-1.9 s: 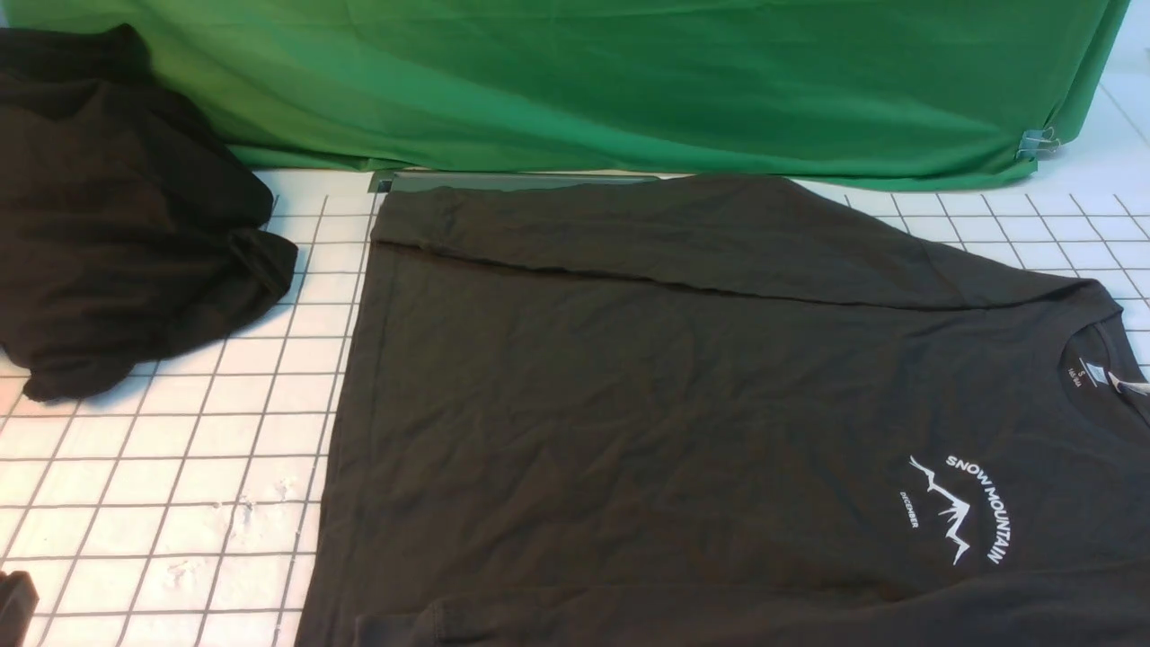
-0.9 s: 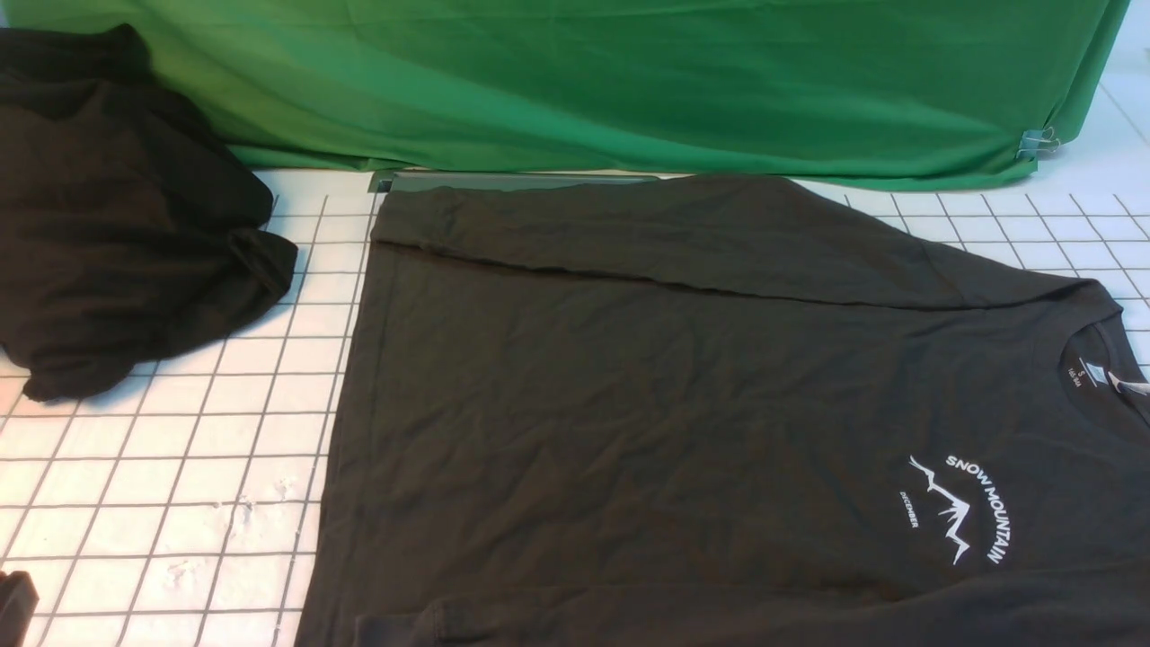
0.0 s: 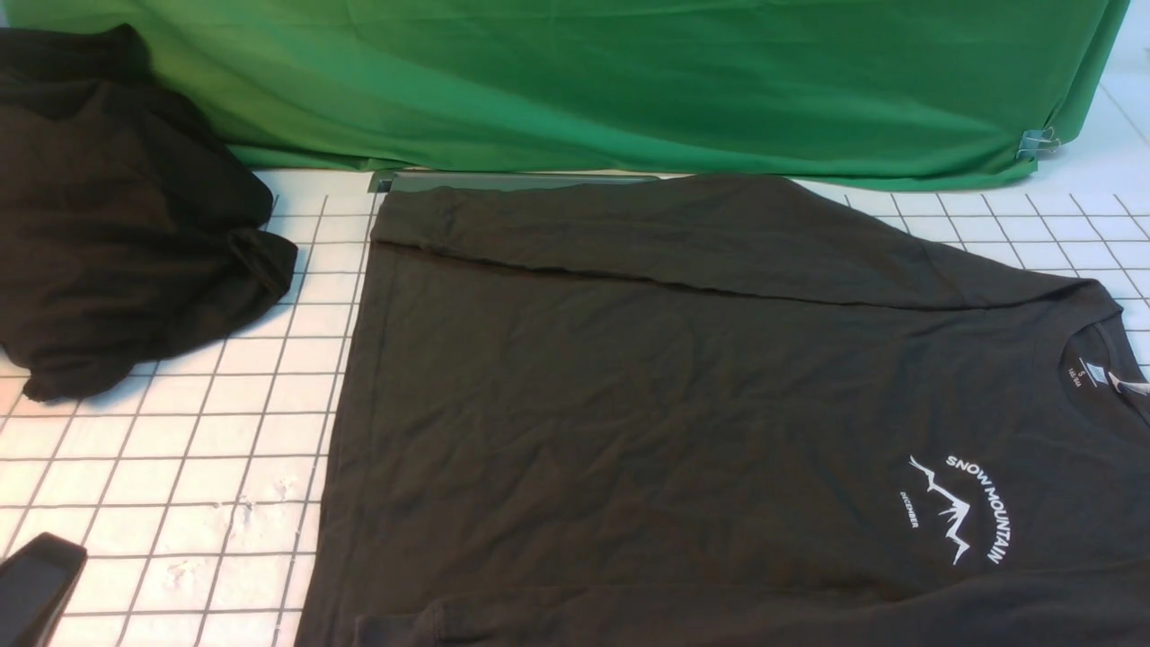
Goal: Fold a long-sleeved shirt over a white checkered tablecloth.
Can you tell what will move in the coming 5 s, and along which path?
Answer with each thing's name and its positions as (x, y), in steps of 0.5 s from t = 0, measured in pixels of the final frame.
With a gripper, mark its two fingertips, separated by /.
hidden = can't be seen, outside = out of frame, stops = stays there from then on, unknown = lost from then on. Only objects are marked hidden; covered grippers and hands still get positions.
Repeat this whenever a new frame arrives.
robot's left gripper: (62, 556)/(62, 553) (74, 517)/(73, 514) (176, 497)/(180, 495) (360, 596)/(382, 595) (348, 617)/(408, 618) (389, 621)/(424, 620) (386, 630)/(397, 630) (422, 490)/(424, 490) (430, 267)/(432, 266) (433, 286)/(441, 284) (365, 201)/(404, 173)
robot's right gripper: outside outside outside outside outside outside outside outside (1146, 584)/outside (1144, 584)/outside (1139, 575)/outside

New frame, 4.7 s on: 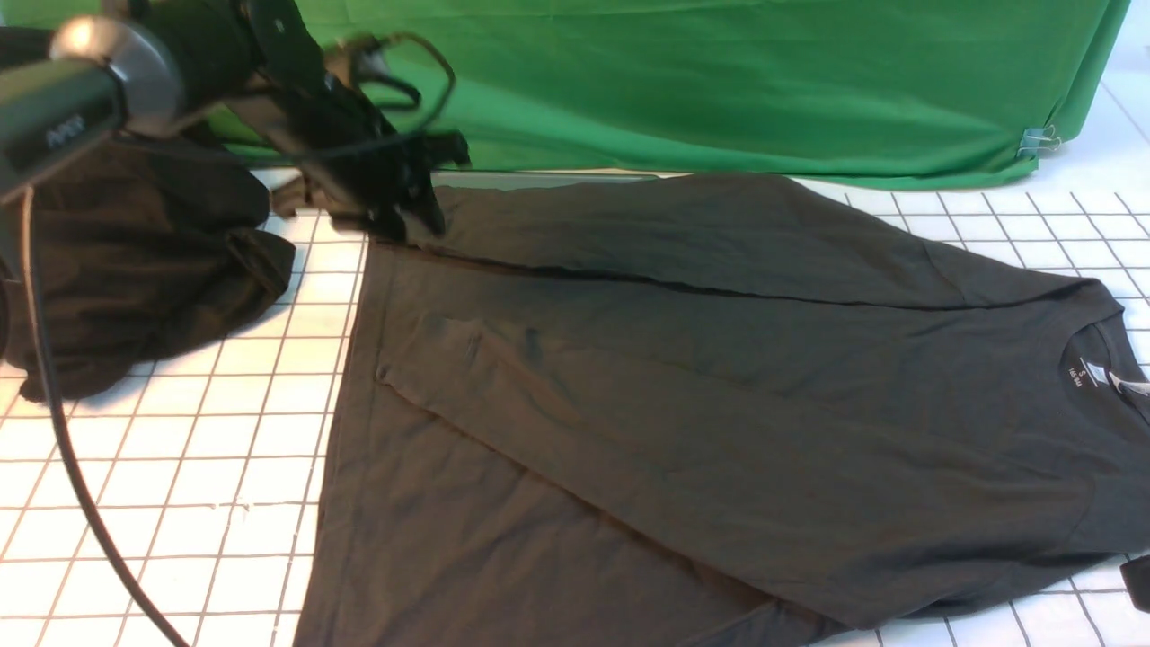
robot's left gripper: (406, 232)/(438, 222) (382, 235)/(410, 205) (396, 241)/(415, 211) (418, 224)/(419, 223) (408, 168)/(409, 167) (379, 464)/(389, 458) (289, 498)/(362, 478) outside outside outside outside
robot's right gripper: (1143, 585)/outside (1135, 561)/outside (1133, 559)/outside (1130, 554)/outside (1130, 556)/outside (1127, 543)/outside (1133, 572)/outside (1133, 572)/outside (1133, 572)/outside (1031, 629)/(1096, 590) outside/(948, 601)

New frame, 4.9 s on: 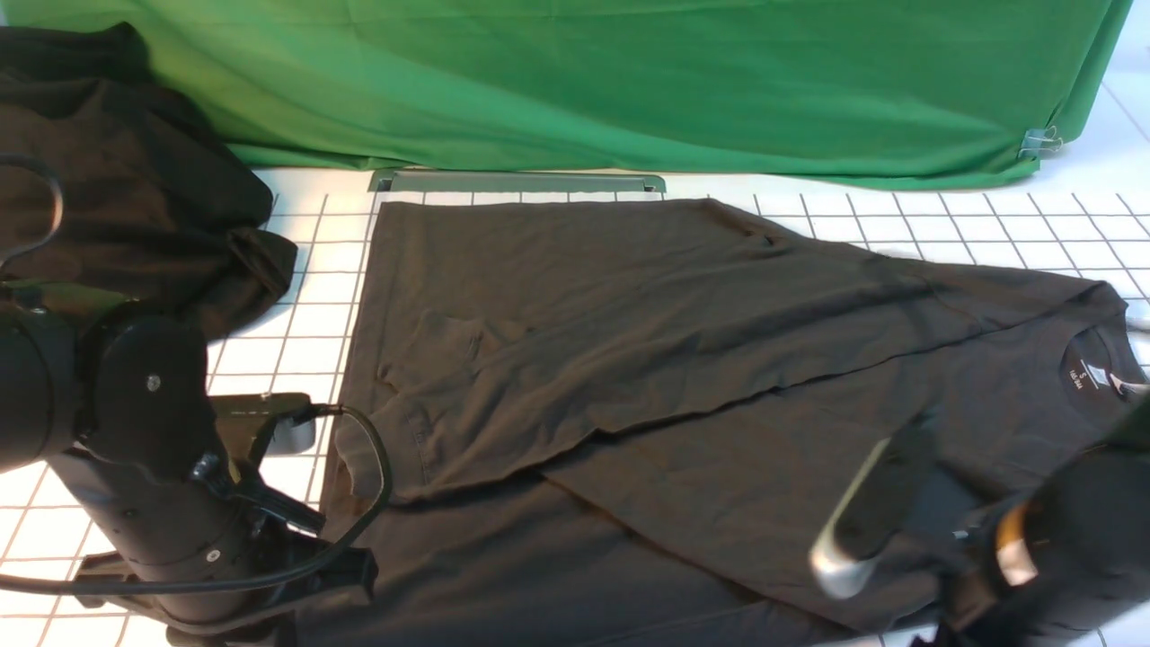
dark grey long-sleeved shirt: (710, 433) (710, 433) (710, 433) (710, 433) (712, 433) (737, 503) (743, 461) (751, 432) (750, 408) (747, 396) (747, 397)
robot's left gripper: outside outside outside outside (284, 594)/(287, 594) outside (357, 404)/(360, 404) (418, 256)/(421, 255) (413, 238)/(415, 237) (417, 249)/(420, 248) (404, 250)/(426, 235)
robot's right gripper: outside/(967, 606) outside/(927, 576) (904, 631)/(929, 545) (897, 631)/(915, 565) (925, 604)/(928, 598) outside (998, 513)/(1003, 508) (977, 411)/(982, 407) (916, 337)/(920, 333) (881, 339)/(887, 333) (866, 322)/(897, 300)

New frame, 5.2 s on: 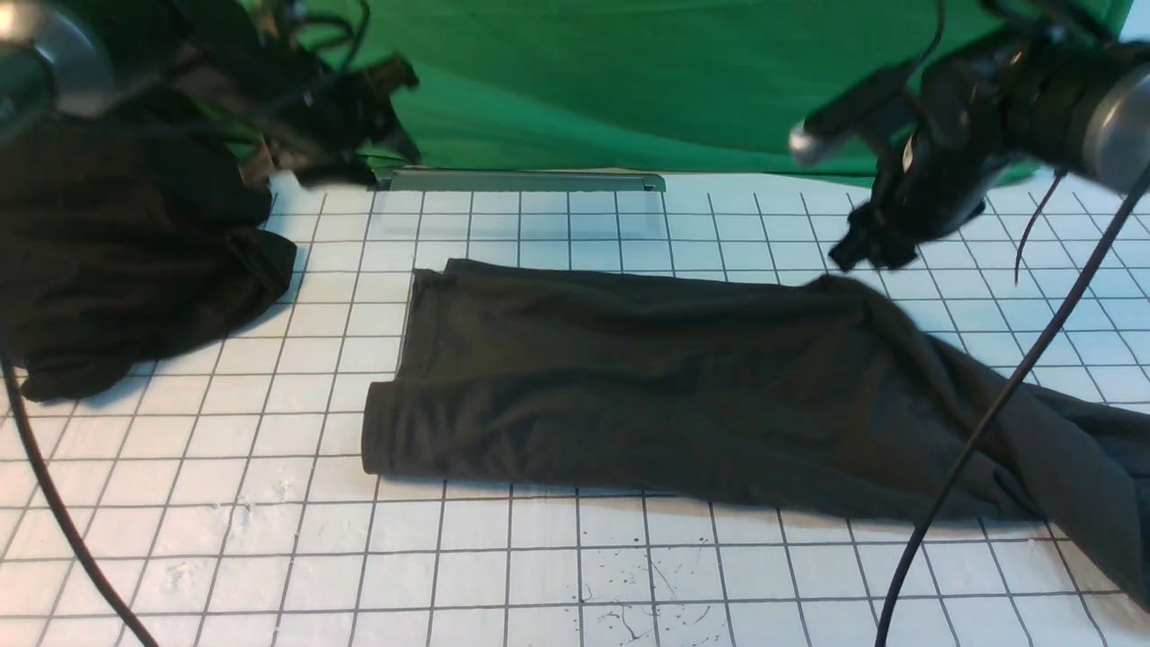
robot's left gripper: (378, 170)/(413, 146) (381, 101)/(400, 91) (387, 116)/(387, 116) (388, 113)/(389, 113) (390, 112)/(391, 112) (404, 112)/(405, 112) (409, 104)/(409, 104) (408, 104)/(408, 104) (406, 102)/(409, 101) stops
robot's right gripper: (875, 256)/(911, 234) (979, 284)/(981, 283) (1124, 581)/outside (1107, 618)/outside (1123, 620)/outside outside outside outside (1055, 293)/(1056, 293) (867, 405)/(868, 405) (888, 270)/(889, 270)

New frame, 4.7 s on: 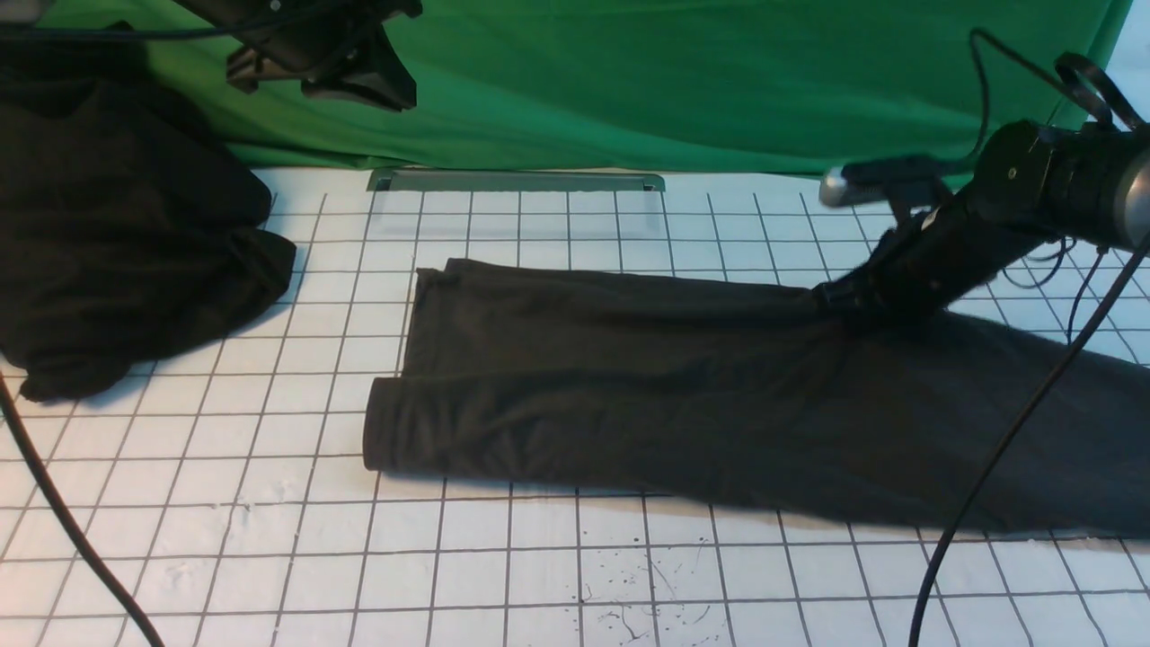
dark grey long-sleeved shirt: (769, 403) (769, 401) (769, 402) (769, 403) (769, 403) (769, 403) (775, 404) (811, 407) (803, 400) (728, 398) (683, 406)
robot's left gripper: (404, 97)/(410, 95) (388, 128)/(396, 125) (412, 337)/(423, 335) (370, 465)/(382, 464) (351, 345)/(383, 344) (344, 346)/(394, 342) (347, 347)/(398, 343) (316, 258)/(369, 258) (293, 238)/(330, 232) (300, 189)/(306, 186) (300, 199)/(310, 195)
robot's right gripper: (851, 322)/(852, 322) (971, 254)/(972, 254) outside outside outside outside outside outside outside (641, 266)/(645, 265) (497, 369)/(527, 364)

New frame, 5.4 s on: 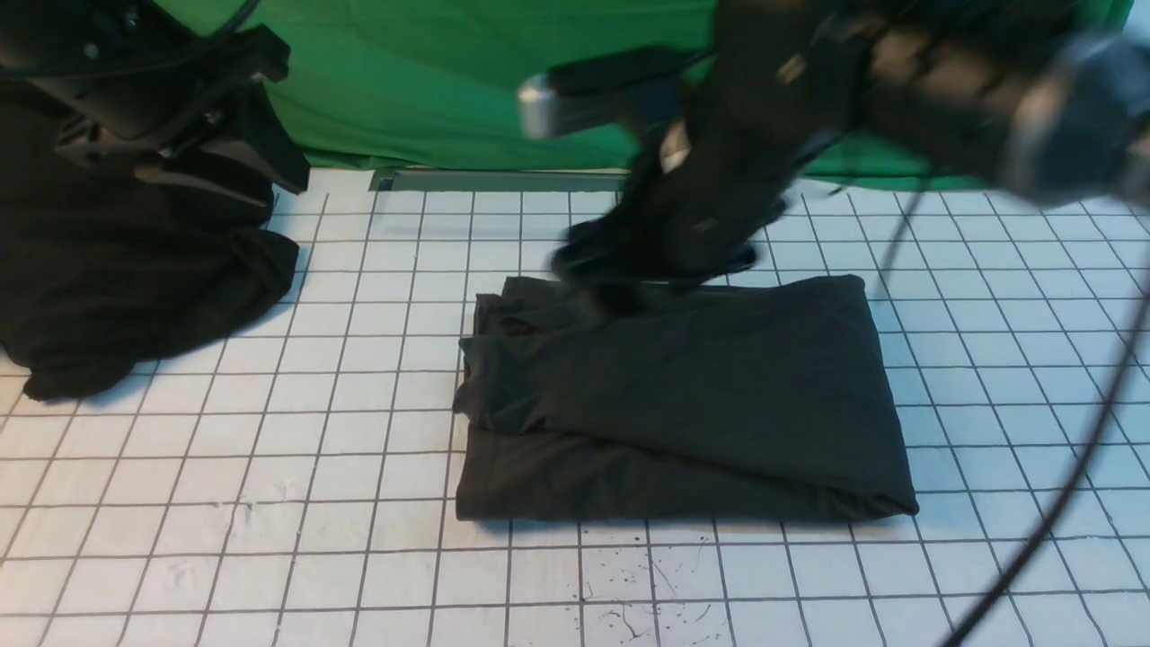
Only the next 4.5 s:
dark grey long-sleeved shirt: (683, 404) (683, 404) (683, 404) (686, 404) (722, 428) (733, 493) stops
robot's left gripper: (269, 189)/(299, 176) (352, 470)/(394, 460) (433, 506)/(482, 500) (460, 518)/(513, 508) (495, 502)/(497, 501) (508, 586)/(510, 586) (459, 560)/(505, 560) (400, 420)/(475, 418) (418, 413)/(418, 413) (410, 390)/(410, 390)
robot's right gripper: (596, 309)/(669, 286) (924, 438)/(1000, 417) (878, 529)/(954, 511) (886, 516)/(905, 510) (945, 534)/(951, 532) (976, 626)/(986, 623) (983, 634)/(1043, 614) (1115, 484)/(1135, 477) outside outside

